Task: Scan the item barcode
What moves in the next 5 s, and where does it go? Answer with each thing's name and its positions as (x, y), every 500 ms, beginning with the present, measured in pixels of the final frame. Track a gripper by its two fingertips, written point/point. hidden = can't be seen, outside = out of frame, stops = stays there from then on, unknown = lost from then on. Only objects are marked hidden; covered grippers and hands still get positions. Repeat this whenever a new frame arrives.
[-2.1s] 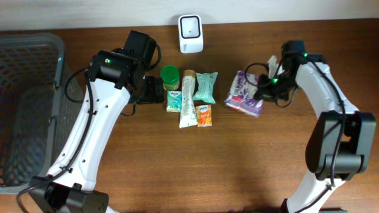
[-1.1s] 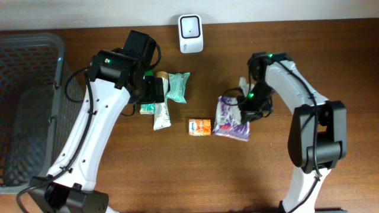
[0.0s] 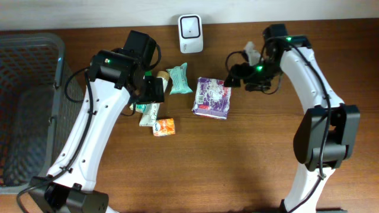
purple and red packet: (212, 98) (211, 96) (213, 97) (216, 98) (221, 98) (242, 95) (224, 104) (218, 106) (209, 82) (191, 16) (231, 30)
robot's right gripper: (224, 87)/(242, 89) (222, 103)/(222, 103) (225, 95)/(225, 95) (243, 80)/(267, 83) (226, 97)/(239, 101) (236, 90)/(236, 90) (204, 101)/(225, 95) (226, 97)/(248, 96) (219, 87)/(219, 87) (188, 27)/(188, 27) (220, 23)/(220, 23)

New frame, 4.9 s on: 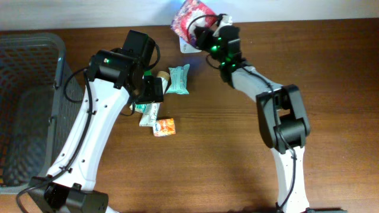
purple and red packet: (193, 21) (326, 55) (339, 63) (345, 66) stops
mint green wipes pouch: (178, 80) (178, 80) (178, 80) (178, 80) (179, 80) (198, 105) (203, 114) (203, 114) (212, 110) (214, 107) (225, 100)
robot's right gripper: (195, 30)/(195, 30) (330, 62)/(330, 64) (368, 35)/(374, 60) (210, 71)/(232, 74) (174, 84)/(188, 85) (199, 109)/(200, 109) (192, 107)/(202, 103) (202, 109)/(210, 107) (206, 108)/(207, 108) (206, 100)/(218, 99) (240, 85)/(243, 85)

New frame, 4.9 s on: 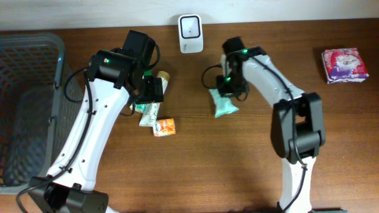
mint green wipes pouch: (223, 102) (235, 95) (238, 88) (216, 86) (217, 96) (215, 98) (213, 94) (213, 89) (215, 90) (218, 101) (219, 104)
robot's right gripper: (222, 96)/(225, 96) (216, 94)/(231, 90) (235, 103)/(244, 101) (213, 94)/(217, 96) (218, 95)/(224, 95) (220, 90)/(240, 89) (215, 105)/(216, 106) (214, 61)/(214, 61) (221, 111)/(227, 106) (210, 108)/(232, 121) (241, 98)/(246, 101)

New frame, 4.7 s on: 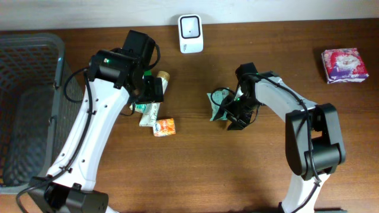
mint green wipes pouch: (219, 105) (219, 103) (219, 102) (217, 102) (207, 79) (215, 79) (216, 80) (214, 79) (226, 85) (245, 107) (248, 120)
robot's right gripper: (214, 119)/(226, 128) (227, 99)/(241, 108) (216, 90)/(232, 96) (214, 95)/(225, 100) (207, 72)/(207, 72) (218, 74)/(218, 74) (213, 74)/(214, 74) (213, 74)/(214, 74) (225, 80)/(225, 80) (263, 104)/(263, 104) (212, 114)/(231, 110)

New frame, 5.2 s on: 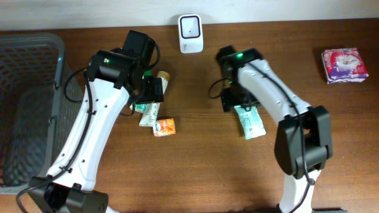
mint green wipes pouch: (250, 121) (251, 121) (223, 115) (227, 117) (216, 63) (198, 26) (220, 35) (264, 53) (309, 70) (317, 74) (317, 74)
robot's right gripper: (230, 111)/(253, 106) (241, 125)/(253, 122) (216, 105)/(216, 105) (231, 115)/(242, 118) (224, 98)/(224, 98) (193, 5)/(194, 5) (211, 19)/(211, 19) (313, 77)/(339, 81) (197, 67)/(217, 63) (184, 89)/(205, 83) (172, 90)/(191, 84)

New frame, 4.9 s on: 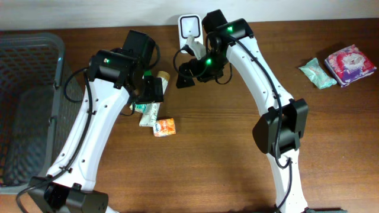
small orange tissue pack: (164, 127) (164, 127) (164, 127) (164, 127) (164, 127) (204, 104) (216, 97) (217, 98) (215, 79) (207, 75) (198, 76)
robot's left gripper: (121, 99)/(155, 96) (121, 99)/(155, 96) (123, 89)/(156, 86) (83, 99)/(115, 87) stops
robot's right gripper: (177, 86)/(197, 81) (169, 95)/(189, 88) (172, 96)/(193, 87) (171, 100)/(191, 91) (160, 122)/(166, 113) (198, 109)/(198, 109) (208, 89)/(228, 89) (218, 96)/(218, 96) (217, 78)/(217, 78) (200, 73)/(200, 73) (199, 75)/(199, 75)

